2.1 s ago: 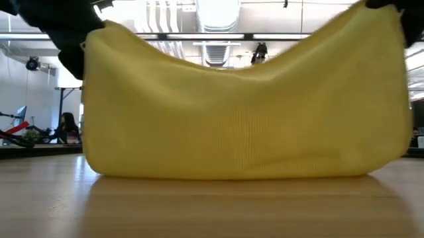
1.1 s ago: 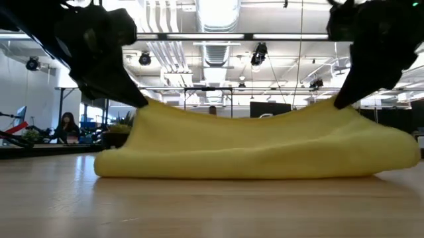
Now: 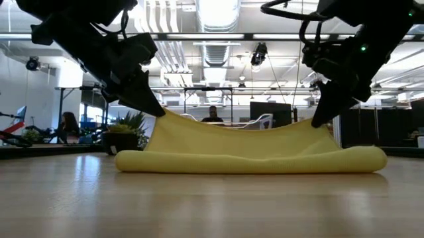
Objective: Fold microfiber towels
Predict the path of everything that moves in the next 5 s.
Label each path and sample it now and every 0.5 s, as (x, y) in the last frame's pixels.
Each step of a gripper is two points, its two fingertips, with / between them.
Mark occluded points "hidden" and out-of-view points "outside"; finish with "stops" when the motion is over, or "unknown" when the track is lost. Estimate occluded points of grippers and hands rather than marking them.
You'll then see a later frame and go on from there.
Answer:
yellow microfiber towel: (248, 149) (249, 156) (250, 159) (250, 159) (250, 159) (251, 159) (251, 158) (252, 157) (252, 156) stops
robot's left gripper: (162, 115)/(162, 115) (161, 119)/(163, 118) (160, 108)/(166, 103) (140, 130)/(150, 118) (124, 168)/(136, 156) (132, 183)/(146, 171) (140, 175)/(141, 174) (144, 167)/(144, 167) (164, 136)/(164, 136) (166, 131)/(166, 131) (165, 118)/(165, 118)
robot's right gripper: (313, 127)/(313, 127) (309, 132)/(311, 132) (300, 106)/(306, 109) (300, 58)/(303, 67) (295, 66)/(298, 75) (296, 61)/(298, 70) (295, 59)/(297, 67) (264, 102)/(266, 107) (242, 164)/(244, 165) (239, 126)/(241, 127) (266, 105)/(267, 106)

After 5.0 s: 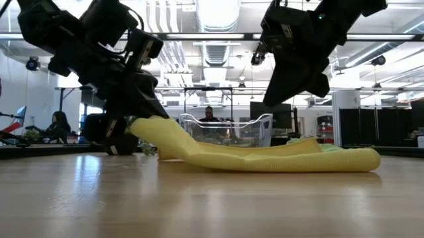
yellow microfiber towel: (252, 153) (218, 152) (201, 150) (199, 150) (198, 149) (197, 148) (211, 146) (233, 143) (258, 144) (283, 148) (292, 149)
robot's left gripper: (165, 118)/(165, 118) (130, 116)/(130, 116) (124, 109)/(124, 109) (126, 109)/(126, 109) (129, 108)/(129, 108) (132, 106)/(132, 106) (151, 98)/(151, 98) (208, 92)/(208, 92) (253, 107)/(253, 107) (289, 117)/(289, 117) (298, 117)/(298, 117)
robot's right gripper: (266, 105)/(267, 106) (229, 123)/(230, 124) (186, 153)/(188, 154) (179, 138)/(181, 139) (169, 152)/(172, 154) (177, 123)/(179, 125) (250, 68)/(252, 70) (302, 106)/(303, 108) (306, 99)/(307, 101) (320, 71)/(321, 73) (327, 68)/(328, 70)

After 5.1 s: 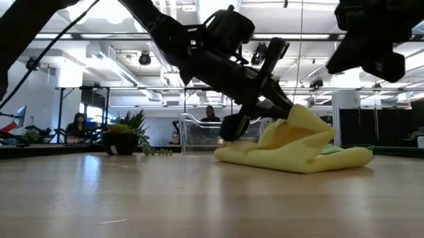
yellow microfiber towel: (293, 149) (293, 144) (287, 154) (286, 155) (273, 155) (259, 157) (227, 157) (227, 157) (227, 157) (226, 158) (220, 159)
robot's left gripper: (300, 115)/(300, 115) (294, 114)/(306, 94) (290, 114)/(302, 92) (257, 149)/(268, 138) (239, 164)/(239, 163) (221, 164)/(221, 164) (202, 110)/(202, 110) (191, 47)/(191, 47) (185, 108)/(185, 108) (176, 160)/(176, 160) (153, 157)/(153, 157)
robot's right gripper: (328, 70)/(329, 72) (328, 69)/(329, 72) (329, 66)/(329, 69) (330, 65)/(331, 67) (331, 66)/(331, 68) (330, 65)/(331, 67) (329, 64)/(329, 66) (303, 56)/(304, 58) (251, 108)/(252, 111) (267, 144)/(267, 144) (273, 159)/(273, 159)

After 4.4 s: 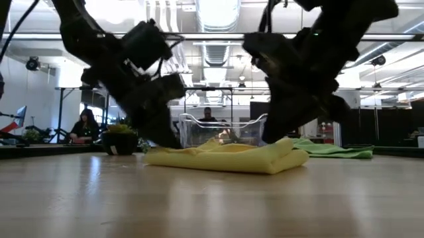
yellow microfiber towel: (227, 157) (221, 159) (217, 160) (218, 160) (216, 159) (212, 151) (214, 152) (213, 154) stops
robot's left gripper: (179, 156)/(179, 156) (153, 159)/(153, 159) (166, 93)/(166, 93) (132, 83)/(132, 83) (130, 78)/(130, 78) (130, 79)/(130, 79) (129, 87)/(129, 87) (136, 85)/(136, 85) (137, 83)/(137, 83) (140, 67)/(140, 67) (140, 68)/(140, 68)
robot's right gripper: (265, 143)/(265, 143) (275, 162)/(275, 162) (236, 102)/(236, 103) (208, 121)/(206, 122) (203, 155)/(203, 154) (195, 131)/(195, 131) (201, 137)/(201, 137) (203, 140)/(203, 140) (200, 136)/(200, 136) (189, 128)/(189, 128) (178, 122)/(178, 122)

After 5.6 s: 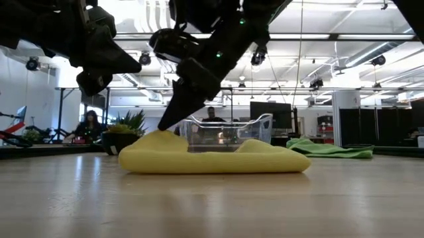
yellow microfiber towel: (213, 157) (210, 158) (208, 158) (207, 159) (207, 159) (209, 158) (218, 158) (227, 158) (233, 159) (239, 160) (239, 160)
robot's left gripper: (140, 68)/(140, 68) (140, 68)/(140, 68) (140, 69)/(140, 69) (138, 69)/(138, 69) (137, 71)/(137, 71) (137, 71)/(137, 71) (137, 72)/(137, 72) (137, 71)/(137, 71) (137, 71)/(137, 71) (143, 76)/(143, 76) (173, 128)/(173, 128)
robot's right gripper: (161, 128)/(161, 128) (147, 129)/(148, 129) (193, 125)/(200, 127) (250, 138)/(258, 142) (258, 146)/(262, 148) (263, 142)/(263, 142) (275, 135)/(275, 135) (294, 160)/(294, 160) (290, 126)/(299, 129) (295, 114)/(308, 125) (305, 138)/(330, 154)

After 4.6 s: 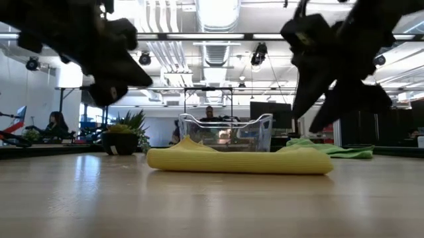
yellow microfiber towel: (239, 160) (239, 160) (239, 160) (240, 160) (242, 159) (247, 157) (243, 155) (237, 150) (229, 143) (221, 140) (217, 138)
robot's left gripper: (152, 86)/(152, 86) (173, 137)/(173, 137) (177, 151)/(177, 151) (172, 155)/(172, 155) (171, 155)/(171, 155) (186, 126)/(186, 126) (231, 112)/(231, 112) (232, 156)/(232, 156) (223, 139)/(223, 139) (205, 123)/(205, 123) (221, 144)/(221, 144)
robot's right gripper: (295, 120)/(310, 133) (305, 140)/(332, 157) (295, 147)/(323, 165) (287, 155)/(312, 172) (293, 160)/(299, 164) (298, 161)/(298, 161) (276, 148)/(276, 148) (267, 137)/(267, 137) (249, 117)/(249, 117) (241, 113)/(241, 113) (240, 111)/(240, 111)

